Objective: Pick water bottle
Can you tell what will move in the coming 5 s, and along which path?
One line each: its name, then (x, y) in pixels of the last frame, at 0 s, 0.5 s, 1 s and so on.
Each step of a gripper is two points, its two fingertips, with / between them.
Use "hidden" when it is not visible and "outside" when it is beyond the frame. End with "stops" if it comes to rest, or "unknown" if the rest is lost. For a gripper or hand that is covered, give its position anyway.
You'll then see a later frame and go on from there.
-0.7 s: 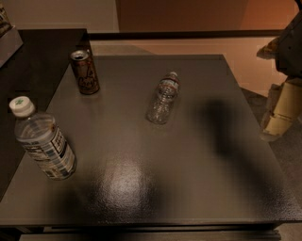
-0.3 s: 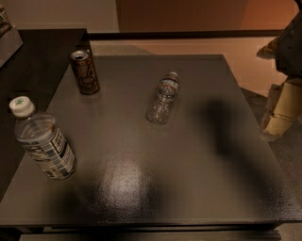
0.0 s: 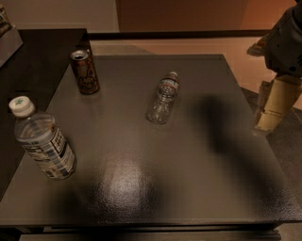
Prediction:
small clear water bottle: (164, 99) (164, 99) (164, 99) (164, 99) (164, 99) (164, 99) (164, 99) (164, 99) (163, 98) (162, 96) (161, 89)
robot gripper: (248, 52)/(258, 134) (220, 48)/(238, 122) (197, 45)/(222, 114) (175, 46)/(211, 109) (152, 53)/(201, 106) (147, 60)/(198, 107) (141, 68)/(194, 107) (139, 77)/(189, 108) (146, 88)/(179, 108) (151, 93)/(173, 106) (151, 86)/(172, 100)

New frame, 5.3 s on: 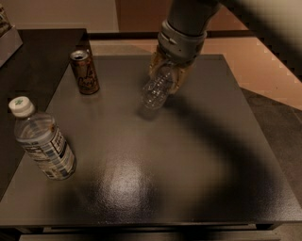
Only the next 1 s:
small clear water bottle: (161, 82) (160, 71) (161, 60)
robot gripper: (151, 78)/(172, 93) (150, 65)/(172, 82) (151, 54)/(173, 72)

